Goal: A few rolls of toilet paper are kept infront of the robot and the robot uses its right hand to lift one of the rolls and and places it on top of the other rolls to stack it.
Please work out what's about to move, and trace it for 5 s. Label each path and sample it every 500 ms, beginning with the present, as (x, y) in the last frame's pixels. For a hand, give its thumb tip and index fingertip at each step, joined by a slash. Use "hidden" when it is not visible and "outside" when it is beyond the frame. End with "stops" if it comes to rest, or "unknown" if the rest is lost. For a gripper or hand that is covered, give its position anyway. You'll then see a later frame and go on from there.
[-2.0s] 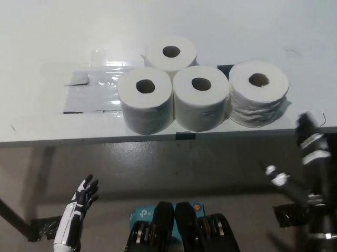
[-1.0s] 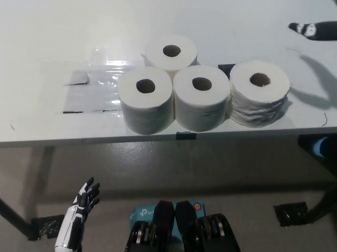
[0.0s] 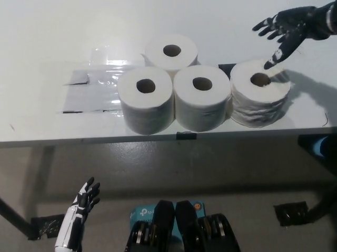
right robot hand: (265, 68)/(253, 29) (256, 77)/(243, 41) (253, 80)/(240, 41) (255, 72)/(241, 32) (256, 68)/(244, 29) (258, 70)/(247, 30) (260, 74)/(247, 35) (262, 76)/(247, 41) (263, 82)/(251, 49) (261, 84)/(253, 53) (260, 87)/(248, 62)

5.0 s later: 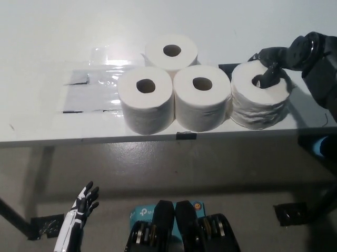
wrinkled white toilet paper roll: (261, 95) (264, 99) (273, 93) (293, 89) (301, 75) (294, 52) (278, 28) (246, 27) (227, 30) (219, 41) (200, 36)
right robot hand: (260, 87)/(248, 62) (265, 85)/(258, 69) (282, 80)/(280, 65) (307, 93)/(301, 80) (312, 85)/(309, 75) (307, 62)/(304, 51) (291, 35)/(288, 24) (261, 28)/(258, 15) (243, 26)/(239, 12) (231, 33)/(226, 16) (215, 23)/(207, 4)

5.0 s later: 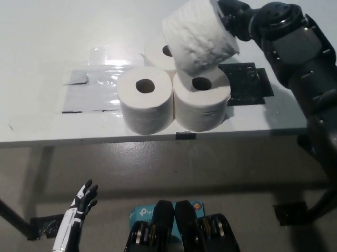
wrinkled white toilet paper roll: (200, 36) (188, 41) (194, 38) (194, 41) (194, 47) (191, 49) (188, 51) (181, 54) (178, 56) stops
left robot hand: (88, 193)/(91, 180) (88, 191)/(91, 178) (88, 190)/(91, 177) (88, 190)/(91, 176) (88, 190)/(91, 176) (88, 189)/(91, 176) (89, 189)/(91, 176) (89, 189)/(92, 176) (90, 191)/(93, 178) (90, 192)/(94, 178) (89, 188)/(95, 173)
right robot hand: (215, 23)/(207, 4) (200, 25)/(193, 7) (203, 22)/(197, 2) (202, 25)/(195, 6) (198, 32)/(192, 10) (193, 35)/(188, 9) (186, 35)/(178, 7) (167, 25)/(163, 2) (190, 8)/(197, 0) (224, 20)/(245, 0) (266, 21)/(304, 0)

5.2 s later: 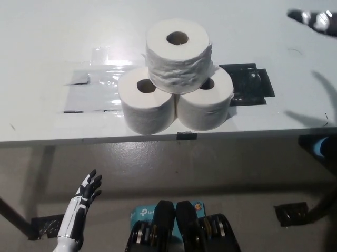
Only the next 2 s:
left robot hand: (89, 186)/(95, 170) (85, 199)/(92, 184) (83, 209)/(89, 195) (80, 213)/(87, 199) (78, 215)/(85, 200)
right robot hand: (288, 13)/(334, 0) (294, 135)/(336, 78) (264, 202)/(305, 144) (240, 217)/(276, 166) (238, 221)/(273, 173)

